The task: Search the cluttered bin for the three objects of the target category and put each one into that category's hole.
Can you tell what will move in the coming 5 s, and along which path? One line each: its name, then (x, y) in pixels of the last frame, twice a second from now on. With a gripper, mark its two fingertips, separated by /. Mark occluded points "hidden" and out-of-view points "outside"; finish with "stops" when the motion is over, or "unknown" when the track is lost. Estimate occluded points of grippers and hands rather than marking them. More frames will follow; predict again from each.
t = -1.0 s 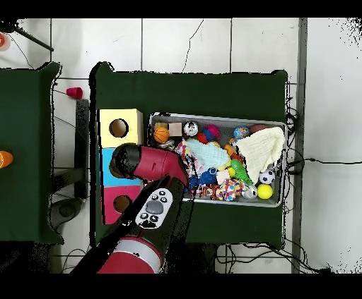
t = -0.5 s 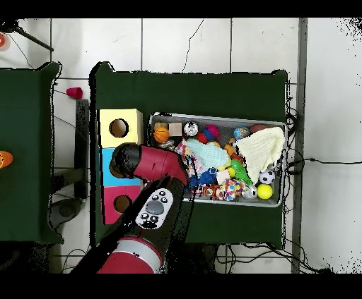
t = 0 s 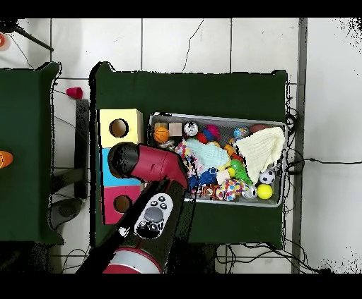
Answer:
gripper: (154, 164)/(157, 174) (156, 168)/(159, 179) (161, 173)/(164, 184) (163, 174)/(166, 184) (165, 175)/(166, 176) (165, 173)/(165, 173) (164, 173)/(164, 173) (161, 167)/(163, 174) (154, 166)/(159, 177) (154, 175)/(159, 186) (169, 184)/(173, 195)

